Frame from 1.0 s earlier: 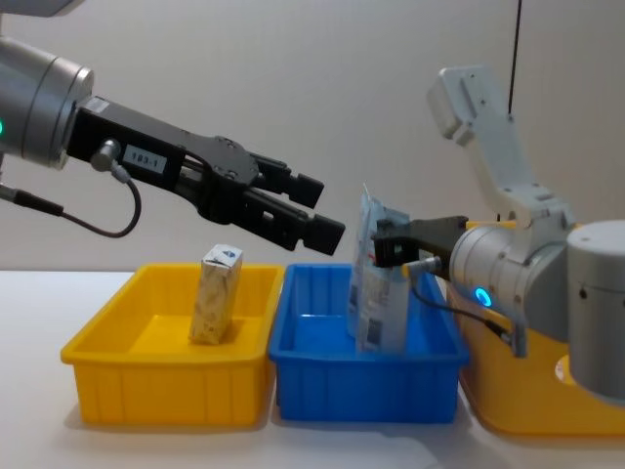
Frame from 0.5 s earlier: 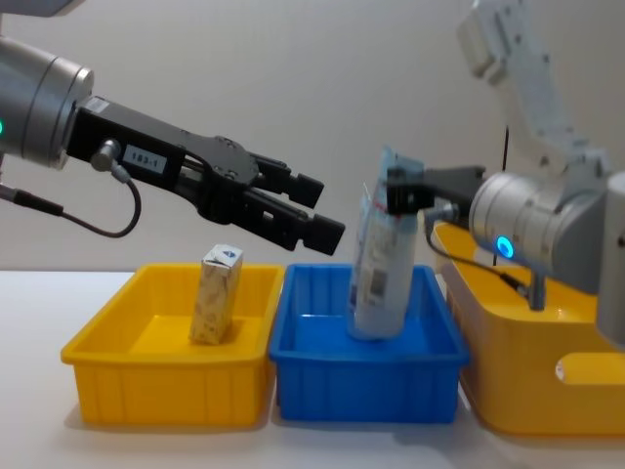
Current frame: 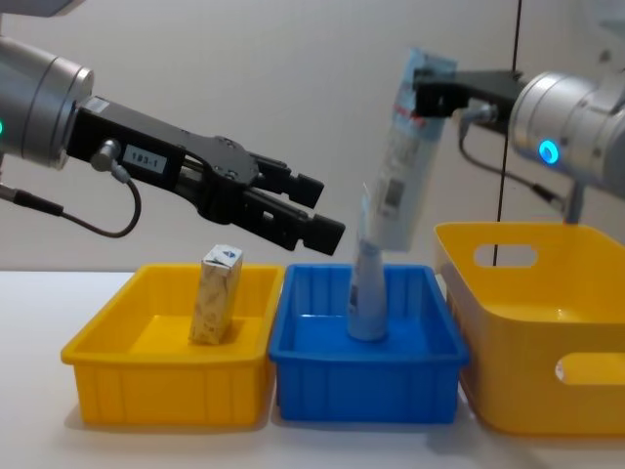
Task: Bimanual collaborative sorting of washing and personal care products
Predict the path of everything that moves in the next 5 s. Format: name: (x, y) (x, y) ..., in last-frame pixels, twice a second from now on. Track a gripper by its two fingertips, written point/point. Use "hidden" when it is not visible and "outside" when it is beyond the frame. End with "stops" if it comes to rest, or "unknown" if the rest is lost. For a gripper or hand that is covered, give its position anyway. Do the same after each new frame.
light blue and white refill pouch: (410, 152) (466, 140) (522, 128) (529, 157) (530, 187) (529, 209) (515, 243) (501, 277) (498, 284) stops
right gripper: (416, 100)/(416, 83) (473, 89)/(475, 72) (530, 78)/(533, 62) (528, 114)/(535, 96) (519, 148)/(529, 129) (519, 149)/(524, 132) (516, 131)/(504, 115) (514, 112)/(485, 98) (510, 113)/(485, 101) (505, 119)/(490, 109) (501, 124)/(494, 115)

